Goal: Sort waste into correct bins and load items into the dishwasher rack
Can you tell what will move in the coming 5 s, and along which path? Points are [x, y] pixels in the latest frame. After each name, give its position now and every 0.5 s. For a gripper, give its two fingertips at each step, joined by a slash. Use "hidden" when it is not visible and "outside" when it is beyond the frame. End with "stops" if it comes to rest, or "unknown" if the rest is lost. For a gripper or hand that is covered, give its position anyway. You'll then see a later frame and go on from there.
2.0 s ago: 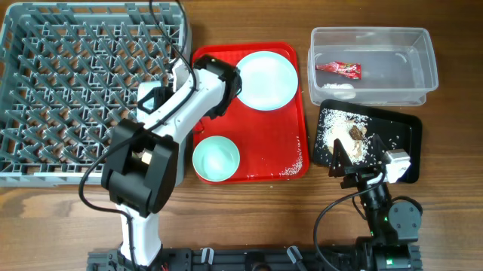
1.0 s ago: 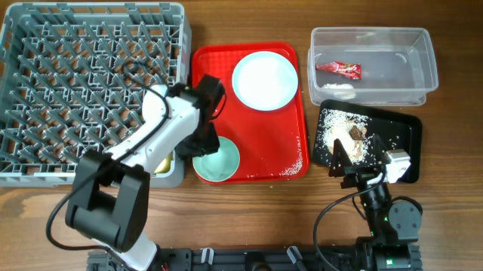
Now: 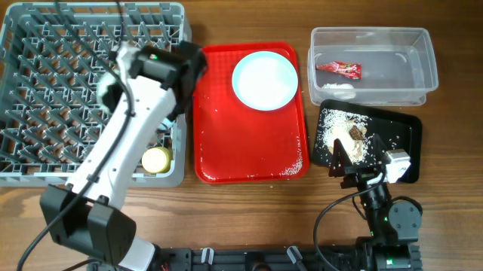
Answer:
green bowl: [114, 92] [99, 90] [104, 89] [107, 88] [107, 86] [108, 85] [103, 89] [97, 96] [108, 98] [114, 100] [119, 101]
robot's left gripper: [102, 100]/[102, 100] [87, 98]/[87, 98] [93, 109]/[108, 107] [104, 99]/[132, 92] [59, 104]/[75, 83] [86, 101]/[91, 95] [73, 105]/[73, 105] [88, 102]/[88, 102] [97, 104]/[97, 104] [104, 103]/[104, 103] [98, 105]/[98, 105]

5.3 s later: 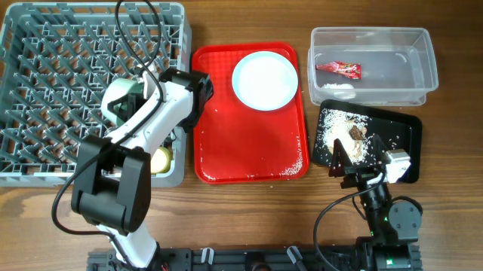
green bowl: [122, 102] [129, 116] [137, 128] stops
light blue plate: [265, 81] [265, 81] [265, 81] [260, 97] [252, 127] [250, 126] [212, 118] [123, 103] [109, 97] [116, 98] [118, 99]
robot's left gripper: [109, 108]/[115, 108] [137, 90]/[169, 82] [228, 69]/[249, 65] [235, 117]/[238, 116] [227, 98]/[247, 96] [284, 136]/[287, 136] [273, 80]/[273, 80] [119, 93]/[119, 93] [121, 89]/[121, 89] [113, 93]/[129, 91] [101, 86]/[116, 84]

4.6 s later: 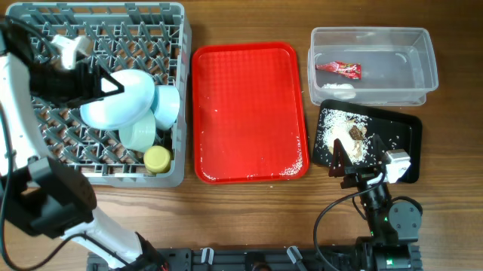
light blue plate: [118, 99] [118, 99] [118, 100] [115, 107] [104, 96] [101, 97] [105, 103] [110, 108] [104, 113] stops
robot's left gripper: [105, 95]/[124, 90] [109, 83]/[130, 83] [141, 92]/[157, 97] [149, 114]/[151, 114] [121, 84]/[121, 84] [117, 98]/[117, 98] [121, 103]/[121, 103] [132, 104]/[132, 104] [99, 107]/[119, 100] [127, 115]/[162, 131] [173, 111]/[207, 162]

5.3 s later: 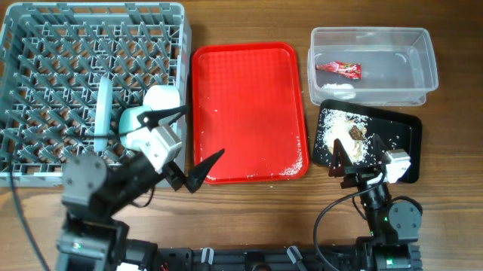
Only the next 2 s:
robot's left gripper: [187, 108]/[221, 147] [163, 142]/[200, 159] [152, 141]/[190, 151] stops

